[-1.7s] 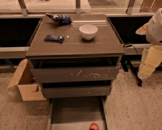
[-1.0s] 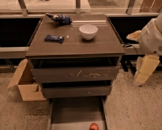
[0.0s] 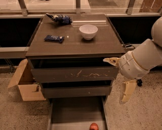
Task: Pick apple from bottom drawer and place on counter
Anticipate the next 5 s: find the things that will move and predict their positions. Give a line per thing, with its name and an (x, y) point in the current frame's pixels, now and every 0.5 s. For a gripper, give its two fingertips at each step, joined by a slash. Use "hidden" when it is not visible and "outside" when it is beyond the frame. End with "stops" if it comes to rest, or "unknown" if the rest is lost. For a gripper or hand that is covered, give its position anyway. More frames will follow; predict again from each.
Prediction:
robot gripper with yellow fingers: (103, 60)/(122, 103) (95, 74)/(120, 111) (90, 83)/(116, 115) (86, 90)/(113, 118) (83, 97)/(110, 120) (84, 99)/(109, 121) (85, 101)/(108, 122) (84, 102)/(107, 123) (84, 103)/(106, 123) (82, 105)/(103, 122) (81, 107)/(100, 123)

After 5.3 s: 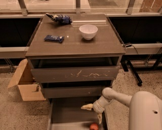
robot gripper with yellow fingers: (81, 108)/(100, 124) (81, 108)/(100, 124) (80, 109)/(99, 125) (80, 112)/(98, 127) (80, 115)/(99, 129) (82, 116)/(101, 129) (84, 116)/(103, 129) (84, 116)/(103, 129) (84, 116)/(103, 129) (84, 116)/(103, 129) (82, 118)/(101, 129)

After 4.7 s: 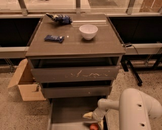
red apple: (94, 127) (94, 127) (94, 127) (92, 127) (90, 126) (91, 125) (94, 125) (96, 124) (96, 120) (96, 115) (97, 110)
robot gripper with yellow fingers: (83, 117)/(102, 129) (81, 119)/(101, 129) (81, 121)/(99, 129) (83, 124)/(97, 129) (85, 125)/(95, 129) (86, 124)/(96, 129) (89, 122)/(97, 129) (90, 121)/(98, 129) (90, 117)/(98, 125) (90, 113)/(98, 120) (91, 108)/(97, 115)

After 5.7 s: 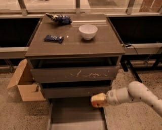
red apple: (97, 102) (98, 96) (96, 87) (94, 76) (92, 71) (97, 64) (102, 57) (104, 51) (105, 49) (103, 38) (103, 35)
robot gripper with yellow fingers: (91, 100)/(96, 107) (92, 95)/(96, 102) (90, 86)/(94, 93) (87, 74)/(93, 82) (86, 68)/(93, 77) (92, 59)/(95, 70) (98, 50)/(99, 64) (101, 43)/(101, 58) (101, 42)/(101, 57) (100, 30)/(99, 47) (100, 26)/(98, 44)

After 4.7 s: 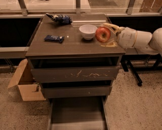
red apple: (103, 35) (102, 35) (100, 36) (97, 38) (98, 43) (99, 45) (100, 44) (104, 39) (108, 35) (107, 34) (106, 32)
robot gripper with yellow fingers: (100, 25)/(98, 44) (100, 26)/(98, 44) (98, 27)/(95, 45) (97, 29)/(92, 47) (97, 34)/(93, 50) (98, 37)/(93, 52) (99, 36)/(94, 51) (103, 32)/(98, 45) (107, 28)/(102, 40) (106, 28)/(102, 39) (105, 27)/(100, 36)

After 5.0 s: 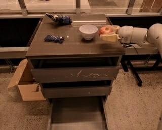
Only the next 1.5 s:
red apple: (106, 32) (104, 35) (103, 36) (104, 37)
robot gripper with yellow fingers: (105, 27)/(100, 36) (103, 29)/(98, 38) (103, 30)/(98, 39) (103, 30)/(98, 40)

